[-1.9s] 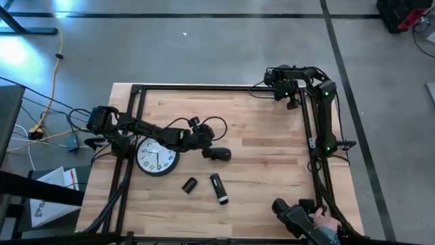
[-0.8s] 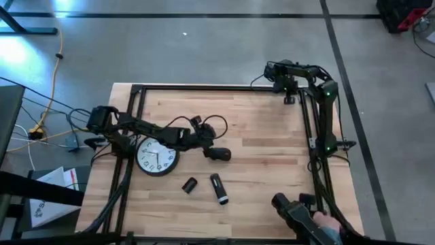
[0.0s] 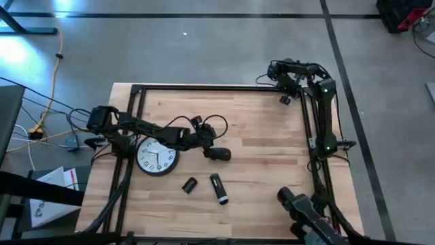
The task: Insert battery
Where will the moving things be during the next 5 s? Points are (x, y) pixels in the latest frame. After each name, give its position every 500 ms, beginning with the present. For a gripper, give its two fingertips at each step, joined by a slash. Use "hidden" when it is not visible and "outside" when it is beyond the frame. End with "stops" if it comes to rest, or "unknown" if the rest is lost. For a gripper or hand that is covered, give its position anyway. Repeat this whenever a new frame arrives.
left gripper: (211, 140)/(213, 144) (211, 140)/(213, 144) (211, 140)/(213, 144) (212, 141)/(214, 146) (214, 143)/(216, 148) (213, 146)/(215, 152) (212, 149)/(214, 154) (212, 149)/(214, 154) (210, 150)/(212, 155) (204, 158)/(205, 164) (199, 183)/(201, 192)
right gripper: (296, 101)/(293, 99) (290, 100)/(287, 98) (281, 103)/(279, 101) (276, 105)/(273, 103) (272, 107)/(270, 104) (270, 108)/(267, 105) (269, 109)/(266, 106) (269, 110)/(266, 107) (269, 111)/(266, 109) (268, 115)/(265, 112) (254, 126)/(253, 121)

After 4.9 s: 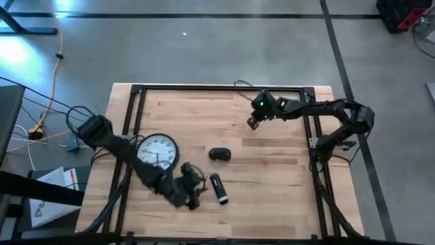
left gripper: (198, 180)/(200, 189) (202, 194)/(205, 205) (211, 180)/(215, 194) (218, 177)/(223, 188) (210, 177)/(210, 191) (199, 184)/(203, 192) (199, 183)/(203, 192) (200, 183)/(204, 191) (200, 182)/(205, 191) (200, 182)/(205, 190) (201, 186)/(206, 193)
right gripper: (258, 122)/(256, 117) (241, 142)/(241, 136) (241, 165)/(242, 158) (240, 177)/(240, 172) (228, 186)/(226, 180) (221, 190)/(218, 183) stops

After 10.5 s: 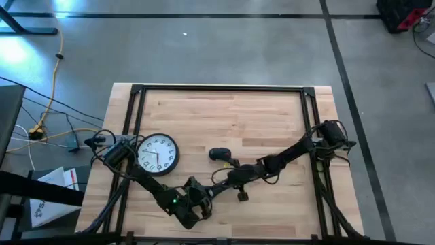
left gripper: (207, 186)/(211, 195) (207, 186)/(211, 195) (213, 182)/(214, 192) (202, 184)/(205, 193) (190, 180)/(194, 189) (190, 180)/(195, 189) (190, 181)/(194, 189) (190, 182)/(194, 189) (214, 182)/(216, 189) (222, 182)/(224, 189) (226, 182)/(226, 189)
right gripper: (222, 190)/(219, 182) (223, 186)/(222, 180) (232, 178)/(230, 172) (241, 182)/(241, 180) (243, 186)/(243, 178) (242, 184)/(243, 176) (242, 186)/(242, 177) (242, 187)/(241, 178) (228, 192)/(229, 182) (223, 192)/(225, 182) (223, 190)/(225, 183)

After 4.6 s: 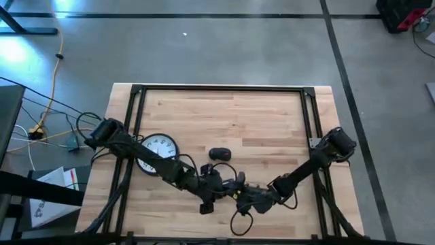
small black battery: hidden hidden hidden (230, 186) (244, 181) (243, 181) (235, 180) stops
left gripper: (223, 182)/(224, 189) (226, 182)/(226, 189) (221, 179)/(222, 186) (210, 171)/(212, 181) (204, 177)/(211, 187) (209, 180)/(218, 190) (218, 180)/(225, 190) (223, 179)/(229, 188) (224, 178)/(230, 187) stops
right gripper: (223, 191)/(225, 182) (223, 190)/(225, 183) (224, 190)/(226, 184) (228, 190)/(228, 183) (244, 184)/(243, 178) (243, 184)/(241, 178) (237, 183)/(234, 177) stops

